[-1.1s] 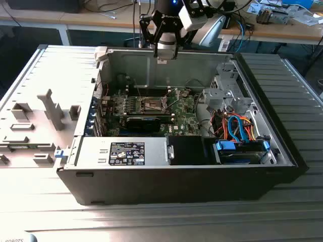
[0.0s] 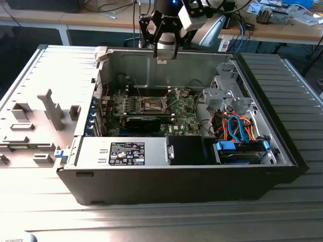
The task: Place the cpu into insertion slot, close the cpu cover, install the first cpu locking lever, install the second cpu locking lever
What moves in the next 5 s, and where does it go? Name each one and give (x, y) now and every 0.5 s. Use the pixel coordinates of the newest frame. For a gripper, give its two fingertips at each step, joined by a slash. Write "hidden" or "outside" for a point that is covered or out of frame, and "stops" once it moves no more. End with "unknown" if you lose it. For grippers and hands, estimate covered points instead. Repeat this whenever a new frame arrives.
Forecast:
silver CPU chip: (165, 56) (165, 57) (165, 58) (165, 59) (165, 60) (164, 63) (164, 65) stops
gripper: (173, 58)/(157, 57) (173, 58)/(157, 57) (173, 59)/(156, 58) (173, 59)/(156, 58) (173, 60)/(156, 59) (172, 61)/(156, 60) (172, 66)/(156, 65) stops

